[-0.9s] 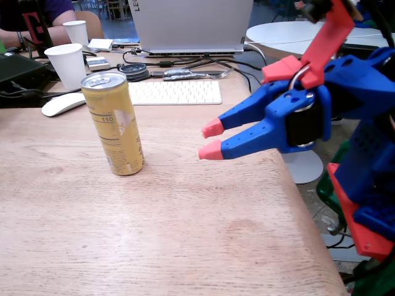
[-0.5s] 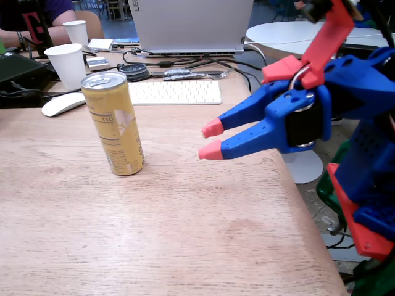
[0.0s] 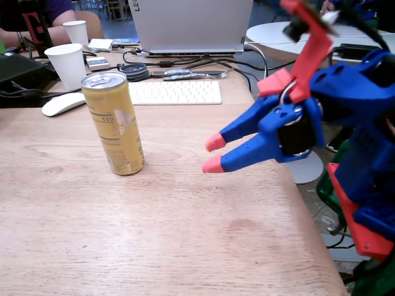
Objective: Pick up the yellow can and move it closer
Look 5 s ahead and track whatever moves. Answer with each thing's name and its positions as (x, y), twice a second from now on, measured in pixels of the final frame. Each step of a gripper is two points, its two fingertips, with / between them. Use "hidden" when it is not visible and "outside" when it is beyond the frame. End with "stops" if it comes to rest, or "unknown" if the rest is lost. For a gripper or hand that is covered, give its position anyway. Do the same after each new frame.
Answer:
yellow can: (115, 123) (115, 123) (115, 123) (115, 123) (115, 123) (115, 123) (114, 123) (112, 123) (110, 122) (106, 115) (101, 104)
gripper: (206, 161)/(207, 159) (194, 107)/(196, 107) (193, 113)/(195, 112) (167, 110)/(169, 110) (147, 117)/(161, 115) (150, 107)/(170, 105) (136, 97)/(158, 97) (105, 98)/(130, 98) (82, 115)/(108, 111) (78, 115)/(92, 113) (78, 115)/(91, 113)

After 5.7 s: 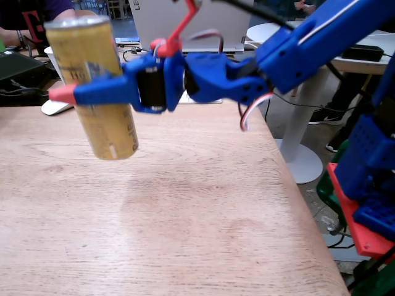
yellow can: (95, 88) (162, 79) (212, 100) (226, 136) stops
gripper: (66, 79)/(83, 80) (133, 80)/(145, 81) (184, 94)/(189, 93) (199, 131)/(205, 127) stops

